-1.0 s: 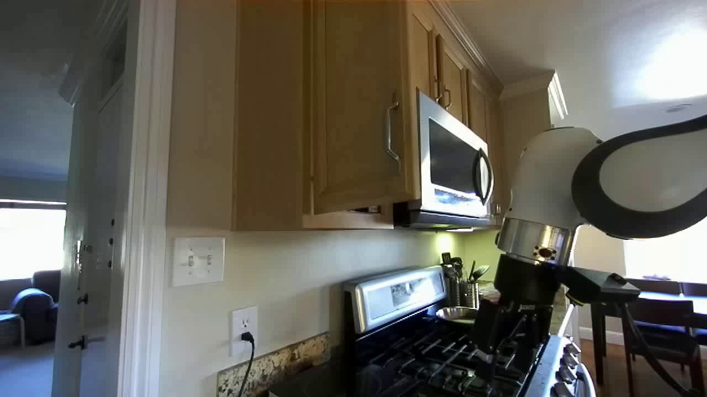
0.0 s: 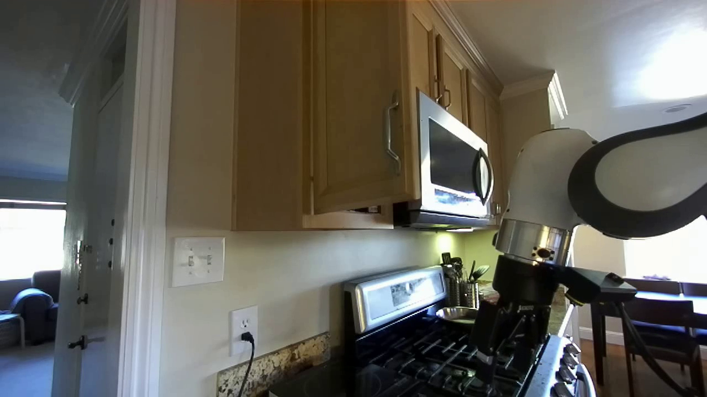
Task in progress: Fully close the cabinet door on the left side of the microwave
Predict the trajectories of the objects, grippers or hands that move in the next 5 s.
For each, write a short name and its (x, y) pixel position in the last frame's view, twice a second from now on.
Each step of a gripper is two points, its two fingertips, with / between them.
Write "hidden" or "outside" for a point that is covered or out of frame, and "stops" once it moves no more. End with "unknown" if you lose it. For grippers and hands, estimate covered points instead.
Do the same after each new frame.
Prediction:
wooden cabinet door: (363, 103) (363, 103) (363, 103) (363, 103) (363, 103) (363, 103) (367, 104) (377, 105) (386, 106) stops
gripper: (517, 370)/(484, 379) (511, 349)/(485, 360) (502, 302)/(482, 308) (493, 237)/(479, 232) (450, 194)/(436, 185) (410, 189)/(390, 181) (417, 172)/(396, 167) (447, 175)/(426, 177) (482, 186)/(459, 190) (513, 208)/(490, 217) (519, 228)/(504, 239)

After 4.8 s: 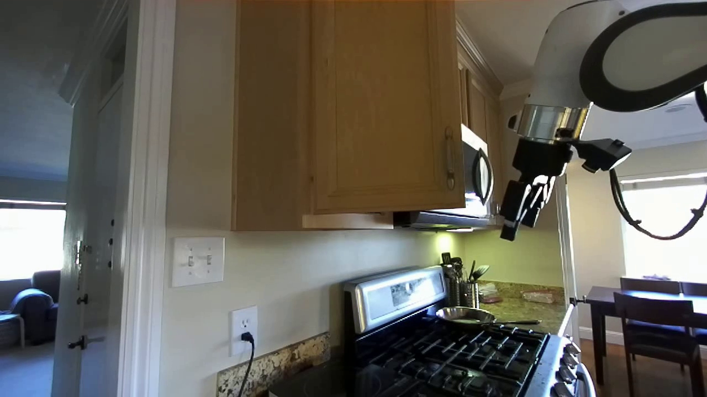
wooden cabinet door: (387, 106) (387, 106) (387, 106) (387, 106) (387, 106) (384, 107) (378, 107) (370, 107) (367, 107) stops
gripper: (526, 224)/(507, 236) (494, 220)/(484, 225) (451, 172)/(448, 173) (442, 158)/(440, 158) (450, 162)/(448, 163) (443, 167)/(441, 167) (419, 190)/(417, 190) (403, 199)/(402, 199) (385, 199)/(383, 199) (384, 216)/(383, 216) (433, 284)/(424, 285)

